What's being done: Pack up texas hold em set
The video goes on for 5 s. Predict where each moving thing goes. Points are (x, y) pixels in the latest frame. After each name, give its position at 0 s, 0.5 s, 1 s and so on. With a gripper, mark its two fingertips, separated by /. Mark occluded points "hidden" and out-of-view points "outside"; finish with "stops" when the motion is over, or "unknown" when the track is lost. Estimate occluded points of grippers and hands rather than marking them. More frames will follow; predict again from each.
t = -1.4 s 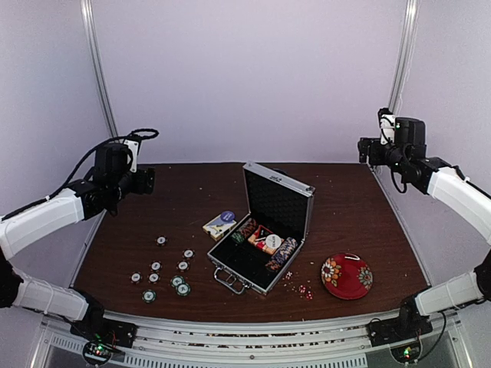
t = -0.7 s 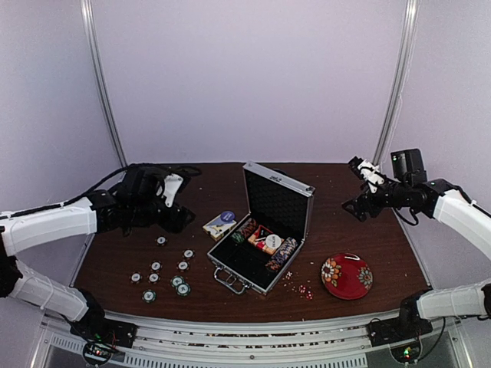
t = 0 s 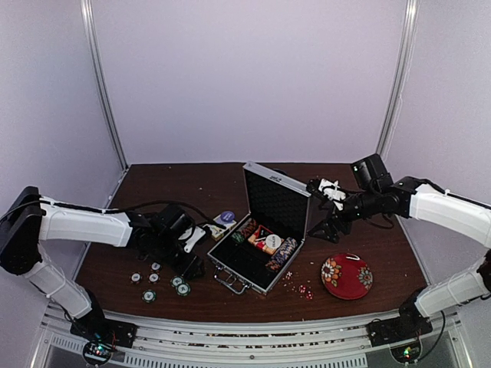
aluminum poker case: (263, 230) (266, 228) (270, 225) stops
blue blind button: (227, 216) (227, 216) (227, 216) (227, 216) (227, 216) (227, 216) (227, 216) (227, 216) (237, 218) stops
robot's left gripper: (191, 265)/(203, 274) (200, 260)/(209, 266) (211, 257)/(217, 261) (216, 253)/(223, 257) (204, 227)/(223, 240) (203, 200)/(221, 208) (213, 209)/(218, 211) (219, 220)/(220, 220) (222, 214)/(235, 221) (212, 214)/(231, 228) (213, 215)/(229, 229)
robot's right gripper: (309, 234)/(319, 208) (304, 218)/(317, 198) (310, 207)/(325, 191) (313, 204)/(329, 189) (321, 207)/(335, 185) (342, 225)/(358, 207) (343, 223)/(360, 205) (343, 222)/(361, 204) stops

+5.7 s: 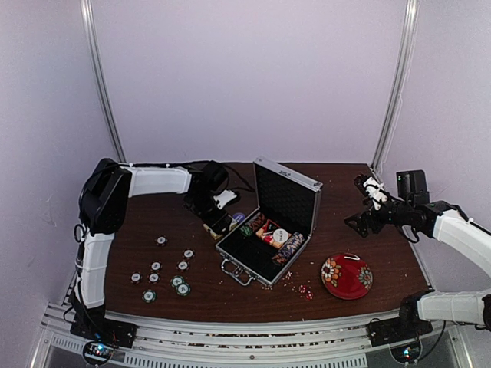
blue and yellow card deck: (220, 227) (224, 220) (238, 223) (246, 238) (251, 244) stops
robot's left gripper: (213, 222)/(226, 233) (213, 211)/(225, 222) (234, 225)/(238, 243) (246, 232)/(243, 252) (254, 235)/(247, 255) (258, 230)/(246, 258) (244, 191)/(242, 228) (173, 167)/(194, 176) (173, 179)/(189, 181) (193, 195)/(194, 196) (199, 202)/(199, 202)
robot's right gripper: (346, 221)/(364, 202) (346, 221)/(364, 202) (345, 221)/(364, 203) (345, 221)/(363, 203) (345, 222)/(363, 204) (346, 222)/(364, 204) (354, 202)/(367, 181) (294, 208)/(295, 193) (258, 227)/(260, 223) (258, 230)/(260, 226) (259, 235)/(260, 231)

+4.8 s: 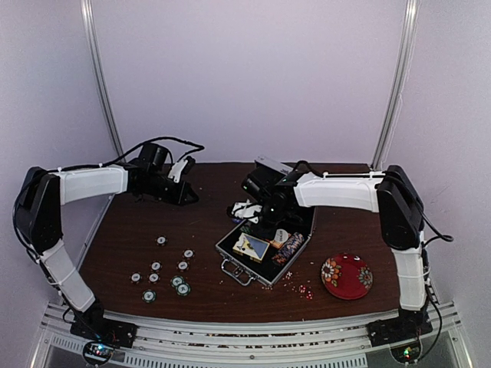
robot's left gripper: (197, 200)/(197, 200) (204, 207)/(204, 207) (224, 232)/(224, 232) (235, 248)/(235, 248) (240, 249)/(240, 249) (226, 205)/(238, 213) (224, 206)/(238, 212) (234, 206)/(248, 211) (218, 220)/(231, 227) (206, 224)/(220, 232) (224, 199)/(237, 203)
robot's right gripper: (259, 233)/(261, 229) (260, 243)/(261, 240) (264, 234)/(265, 230) (264, 235)/(265, 229) (270, 238)/(271, 231) (331, 200)/(336, 187) (353, 209)/(365, 201) (352, 209)/(364, 200) (351, 212)/(363, 204) stops

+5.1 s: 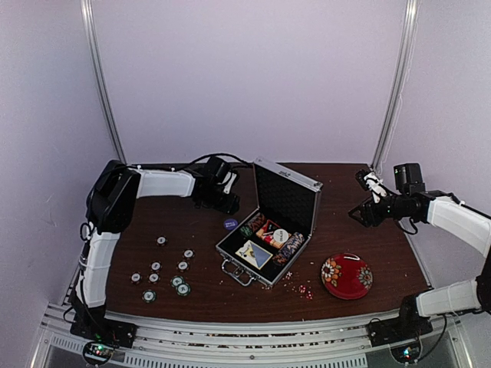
blue blind button: (231, 224) (227, 228) (213, 237) (208, 241) (208, 241) (208, 241) (207, 240) (205, 239) (203, 236) (200, 231) (200, 231)
robot's left gripper: (225, 205)/(238, 209) (224, 217)/(236, 224) (208, 233)/(218, 240) (202, 223)/(216, 232) (200, 229)/(214, 239) (201, 232)/(215, 243) (201, 235)/(213, 245) (202, 237)/(211, 244) (203, 228)/(212, 235) (229, 232)/(239, 241) (196, 215)/(211, 225)
robot's right gripper: (350, 214)/(361, 205) (350, 214)/(361, 206) (348, 218)/(359, 209) (348, 217)/(359, 208) (348, 217)/(359, 208) (348, 218)/(359, 209) (348, 219)/(359, 210) (348, 219)/(359, 210) (348, 219)/(359, 210) (348, 219)/(359, 210) (351, 213)/(371, 199)

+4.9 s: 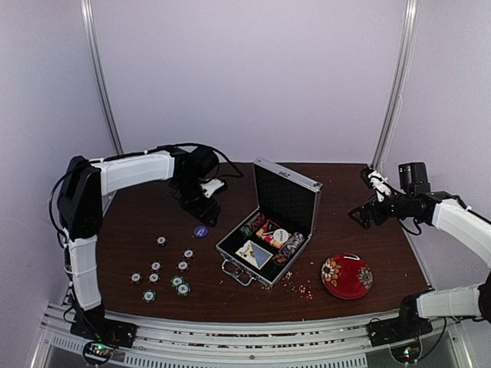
blue blind button: (200, 231) (200, 231) (199, 232) (199, 231) (197, 231) (209, 226) (232, 235) (249, 252) (252, 256) stops
robot's left gripper: (199, 216)/(215, 226) (194, 224)/(209, 233) (191, 228)/(206, 238) (193, 229)/(205, 236) (194, 229)/(204, 236) (196, 226)/(205, 232) (231, 239)/(239, 245) (245, 252)/(253, 259) (243, 249)/(255, 258) (207, 193)/(223, 206) (197, 162)/(223, 175)
robot's right gripper: (349, 214)/(369, 200) (352, 211)/(373, 198) (352, 214)/(373, 200) (351, 214)/(372, 200) (351, 215)/(372, 200) (351, 216)/(371, 201) (350, 216)/(370, 201) (350, 217)/(370, 202) (349, 217)/(369, 201) (332, 209)/(343, 188) (311, 265)/(310, 246)

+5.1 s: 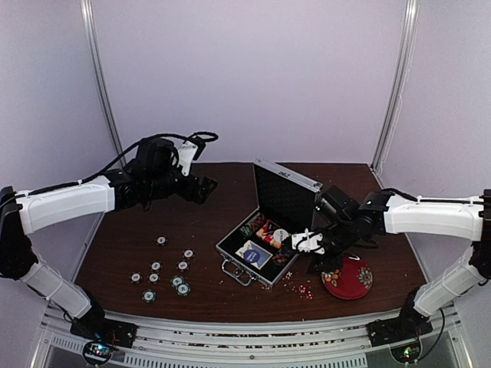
red die: (302, 289) (302, 289) (302, 289) (302, 289) hidden hidden hidden hidden hidden (259, 241) (259, 241)
robot's left gripper: (190, 169)/(216, 183) (182, 157)/(209, 168) (187, 166)/(212, 178) (192, 169)/(214, 182) (186, 167)/(211, 179) (178, 161)/(205, 172) (176, 158)/(203, 169) stops
robot's right gripper: (308, 272)/(307, 256) (303, 288)/(300, 276) (303, 293)/(301, 284) (303, 291)/(302, 287) (283, 251)/(283, 247) (261, 237)/(261, 234) (254, 234)/(255, 230) (254, 239)/(257, 233) (258, 235)/(260, 228) (306, 295)/(303, 286) (312, 299)/(308, 289)

